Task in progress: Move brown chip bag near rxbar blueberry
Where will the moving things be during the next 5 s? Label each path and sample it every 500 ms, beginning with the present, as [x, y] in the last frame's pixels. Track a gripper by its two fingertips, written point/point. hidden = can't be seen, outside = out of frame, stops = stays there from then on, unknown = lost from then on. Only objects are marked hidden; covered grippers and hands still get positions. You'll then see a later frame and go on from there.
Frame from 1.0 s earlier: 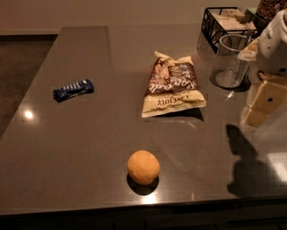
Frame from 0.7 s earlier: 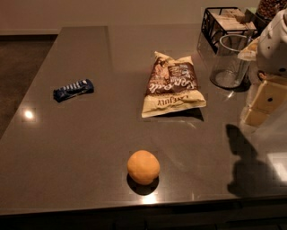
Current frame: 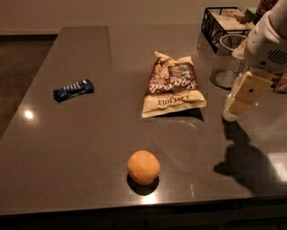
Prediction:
brown chip bag: [173, 87] [173, 87] [173, 87] [173, 87] [173, 87] [166, 86] [155, 85] [136, 87] [116, 89] [109, 88] [107, 88]
robot gripper: [229, 118]/[233, 54] [213, 113]/[225, 59] [197, 111]/[214, 65] [184, 112]/[201, 68] [171, 114]/[187, 72] [166, 110]/[176, 83] [159, 106]/[163, 93] [139, 100]/[141, 94] [119, 99]/[122, 93] [111, 98]/[113, 92] [110, 98]/[112, 93]

